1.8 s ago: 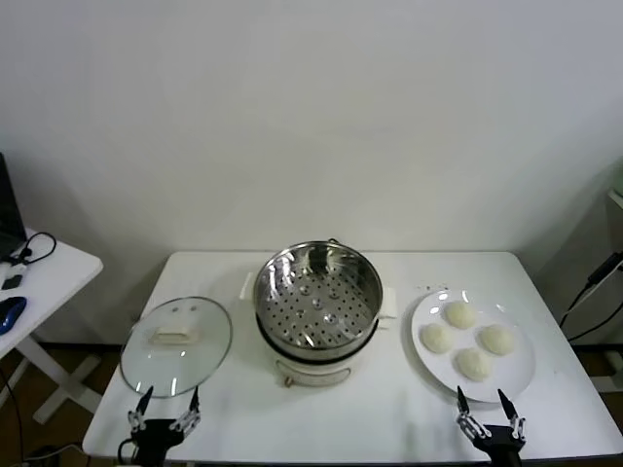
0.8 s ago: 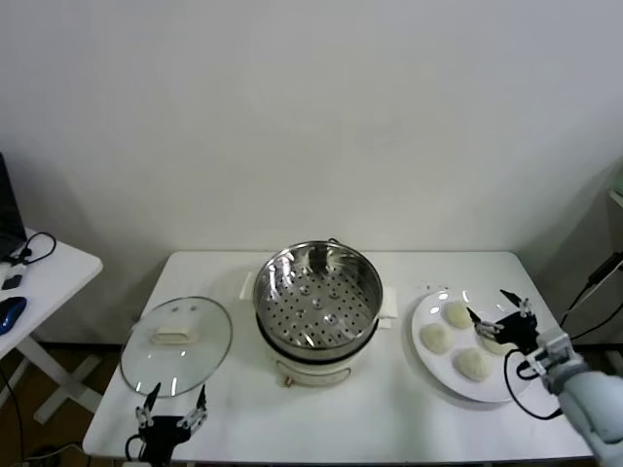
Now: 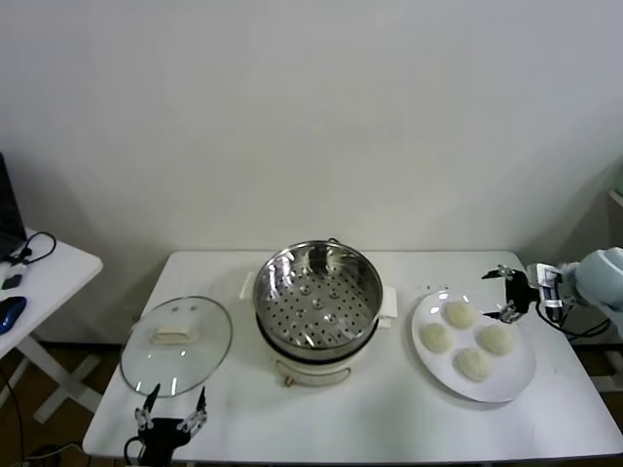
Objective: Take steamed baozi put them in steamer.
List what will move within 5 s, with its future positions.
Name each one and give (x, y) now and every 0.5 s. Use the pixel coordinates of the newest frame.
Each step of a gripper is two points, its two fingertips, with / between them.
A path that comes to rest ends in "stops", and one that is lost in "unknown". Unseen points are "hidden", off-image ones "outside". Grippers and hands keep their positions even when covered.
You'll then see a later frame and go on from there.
white baozi: (459, 314) (459, 314) (459, 314) (458, 314) (458, 314) (458, 312) (454, 297) (437, 243) (373, 233) (338, 246) (328, 267)
robot's left gripper: (157, 388)/(200, 389) (155, 387)/(199, 388) (147, 389)/(192, 389) stops
robot's right gripper: (480, 284)/(483, 320) (469, 291)/(481, 323) (462, 296)/(475, 325) (453, 296)/(465, 326) (454, 300)/(465, 330) (455, 304)/(463, 327) (459, 288)/(469, 311) (424, 227)/(440, 250) (342, 222)/(368, 241) (316, 259)/(344, 270) (312, 271)/(339, 278)

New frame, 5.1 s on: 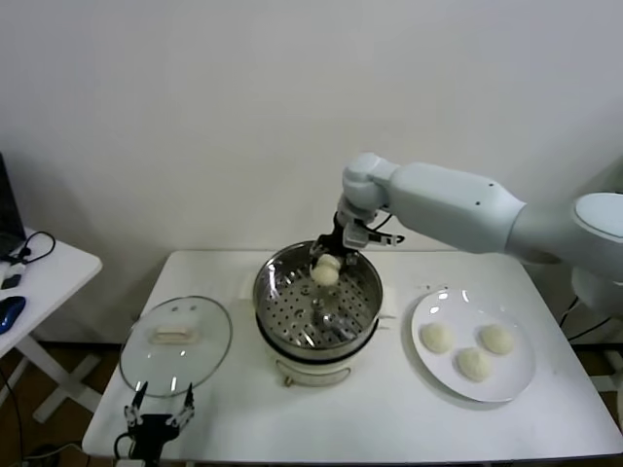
white baozi: (436, 338) (436, 338) (436, 338) (436, 338) (436, 338) (436, 338) (436, 338) (436, 338) (435, 337) (436, 335) (429, 290)
robot's left gripper: (145, 386)/(188, 386) (144, 386)/(187, 385) (144, 384)/(187, 384) (143, 382)/(187, 382) (142, 378)/(185, 378) (135, 380)/(179, 380) (133, 384)/(176, 383) stops
robot's right gripper: (311, 271)/(338, 278) (309, 274)/(335, 281) (305, 270)/(339, 279) (353, 241)/(386, 263) (431, 264)/(448, 299) (449, 309)/(458, 345) (442, 317)/(449, 352) (430, 322)/(437, 355) (431, 324)/(438, 356) (433, 325)/(439, 351) (421, 275)/(430, 302)

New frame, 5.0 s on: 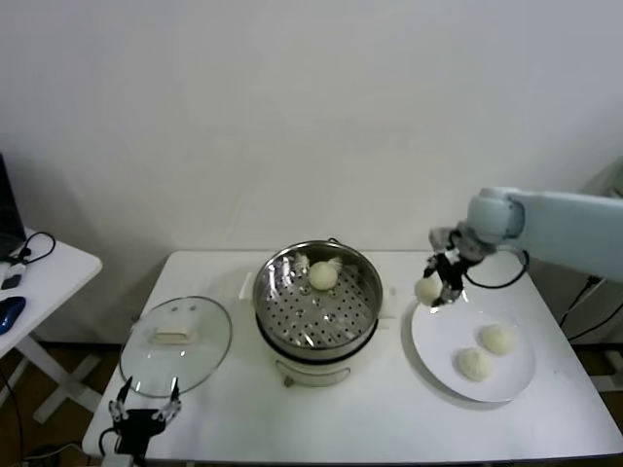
white baozi: (429, 290) (375, 235) (309, 263) (299, 283) (293, 296) stops
robot's right gripper: (421, 275)/(430, 302) (361, 227)/(369, 257) (302, 258)/(312, 289) (291, 280)/(301, 309) (287, 287)/(298, 316) (285, 281)/(298, 315) (341, 268)/(355, 303) (432, 296)/(449, 333) (469, 335)/(484, 373) (474, 345)/(487, 382) (469, 347)/(479, 383)

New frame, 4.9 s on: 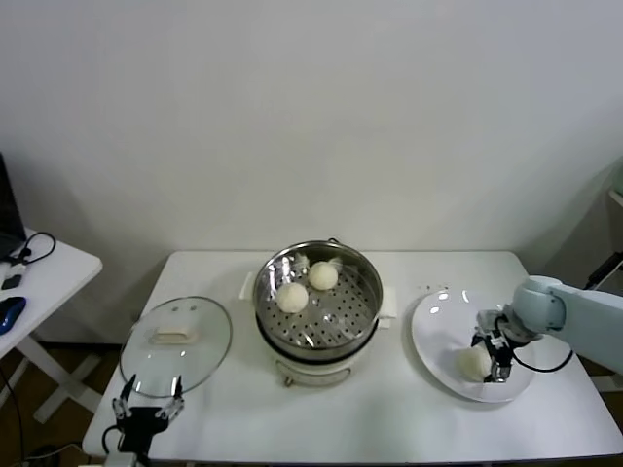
white baozi: (475, 363) (473, 360) (437, 321) (400, 282) (364, 261) (330, 309) (320, 322) (316, 327) stops
robot's right gripper: (471, 347)/(482, 384) (468, 349)/(477, 380) (462, 324)/(473, 354) (422, 248)/(442, 277) (339, 259)/(373, 280) (309, 312)/(343, 321) (299, 334)/(332, 340) (292, 332)/(330, 339) (317, 304)/(357, 317) (411, 267)/(445, 297) (485, 288)/(507, 323)

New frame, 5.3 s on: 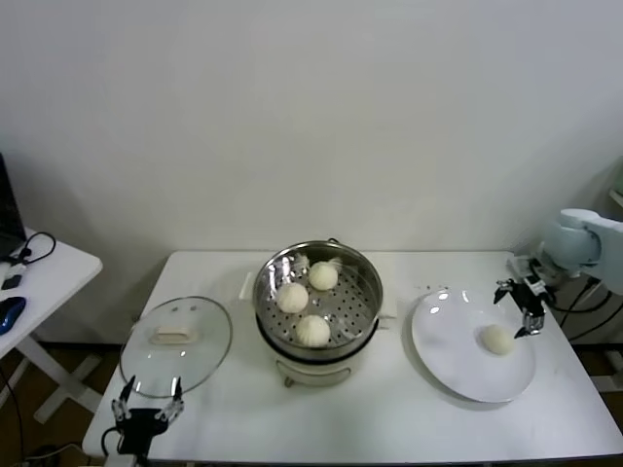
white baozi: (496, 339) (496, 339) (496, 339) (495, 332) (493, 322) (462, 276) (401, 253) (356, 272) (349, 292) (348, 298) (348, 301)
robot's right gripper: (495, 306)/(515, 341) (500, 320)/(517, 354) (492, 322)/(508, 356) (489, 326)/(503, 355) (489, 319)/(501, 345) (456, 270)/(470, 296) (394, 244)/(408, 274) (346, 262)/(358, 291) (343, 286)/(355, 313) (342, 292)/(356, 319) (338, 278)/(355, 313)

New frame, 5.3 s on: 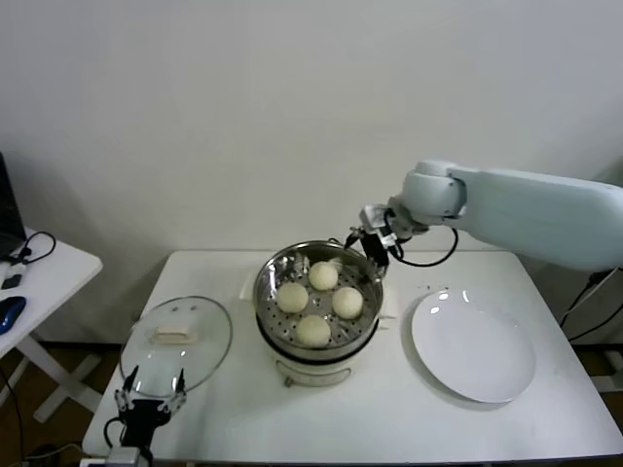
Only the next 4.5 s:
robot's left gripper: (135, 371)/(179, 372) (139, 360)/(182, 364) (133, 351)/(176, 357) (127, 344)/(169, 352) (126, 328)/(161, 341) (143, 329)/(165, 347) (151, 324)/(168, 343) (153, 319)/(170, 339) (155, 313)/(171, 333) (161, 317)/(170, 328)
robot's right gripper: (345, 252)/(357, 289) (372, 208)/(363, 246) (429, 206)/(399, 231) (498, 300)/(462, 307) (511, 340)/(473, 339) (518, 351)/(479, 347) (518, 360)/(479, 355) stops

